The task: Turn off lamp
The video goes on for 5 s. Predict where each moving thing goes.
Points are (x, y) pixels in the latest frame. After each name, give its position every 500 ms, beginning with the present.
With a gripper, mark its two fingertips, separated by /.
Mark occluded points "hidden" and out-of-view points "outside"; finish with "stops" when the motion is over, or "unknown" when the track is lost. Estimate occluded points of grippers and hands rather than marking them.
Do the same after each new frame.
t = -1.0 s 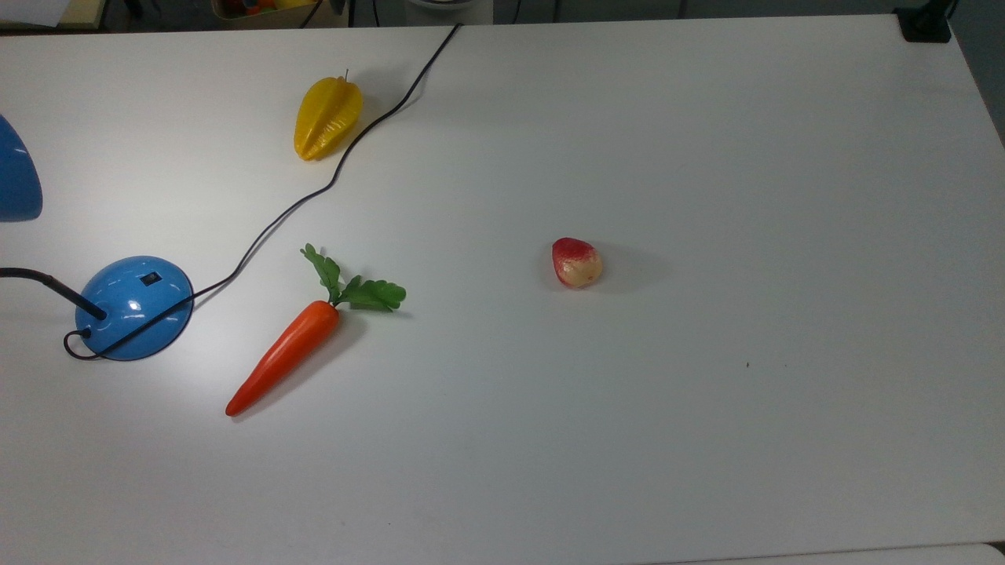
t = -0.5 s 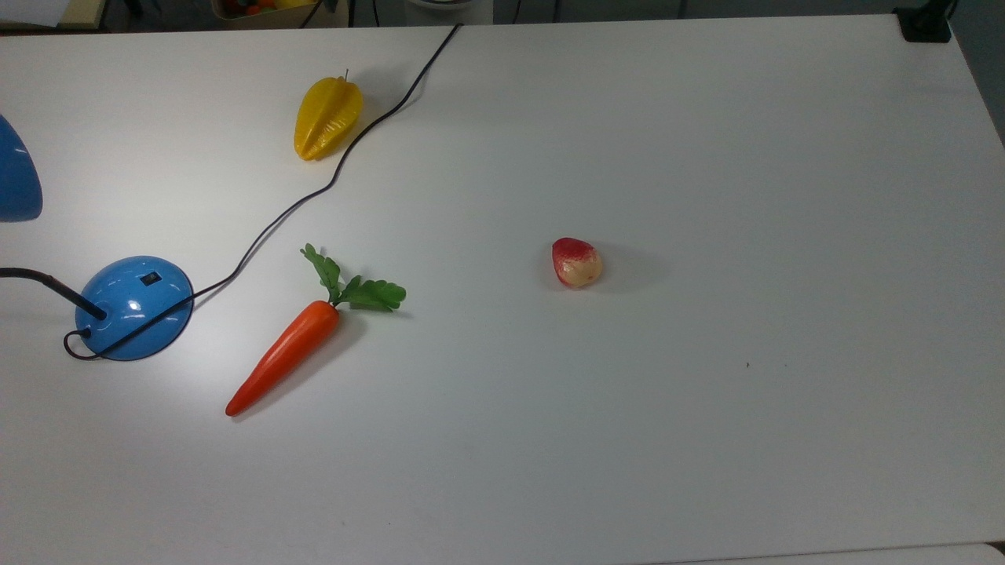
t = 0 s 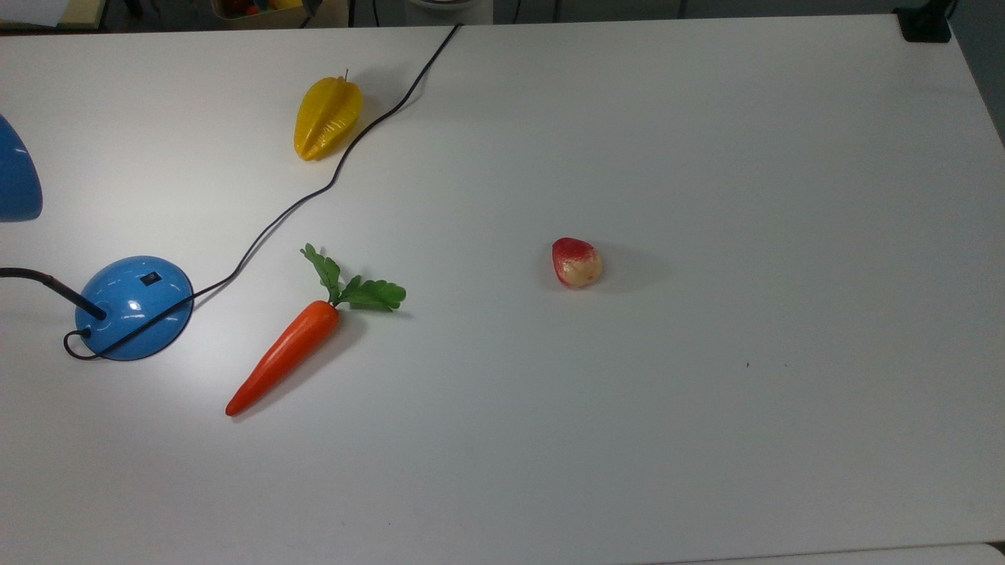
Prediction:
gripper: (262, 4)/(313, 8) (283, 8)/(284, 8) (235, 64)/(235, 65) (175, 144)/(175, 144) (138, 208)/(138, 208) (126, 232)/(126, 232) (141, 259)/(142, 259) (150, 272)/(151, 272) (152, 276)/(153, 276) stops

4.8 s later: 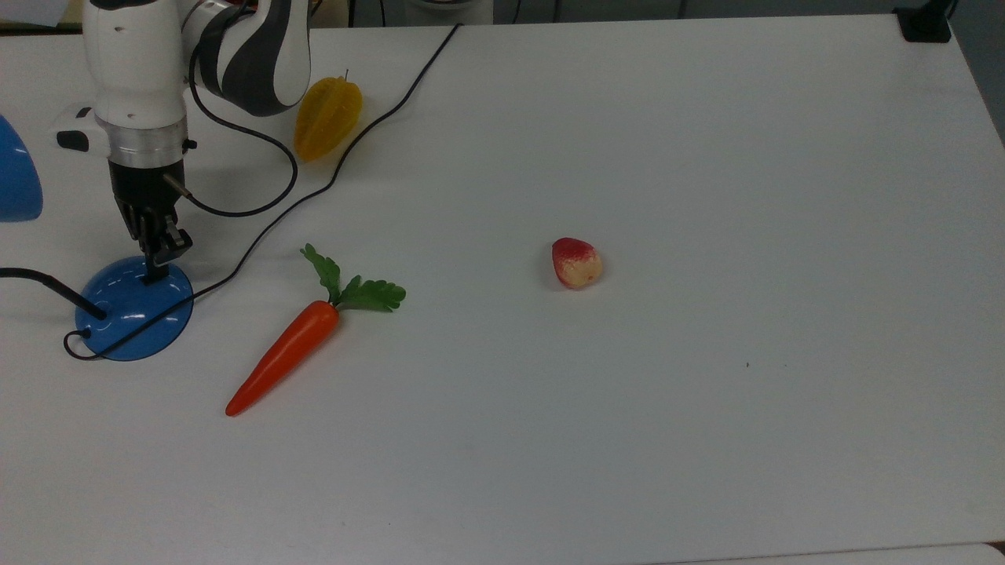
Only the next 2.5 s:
gripper: (159, 278)/(159, 279) (160, 278)/(161, 278) (216, 225)/(217, 226) (303, 103)/(307, 104) (289, 32)/(346, 35) (275, 21)/(355, 25)

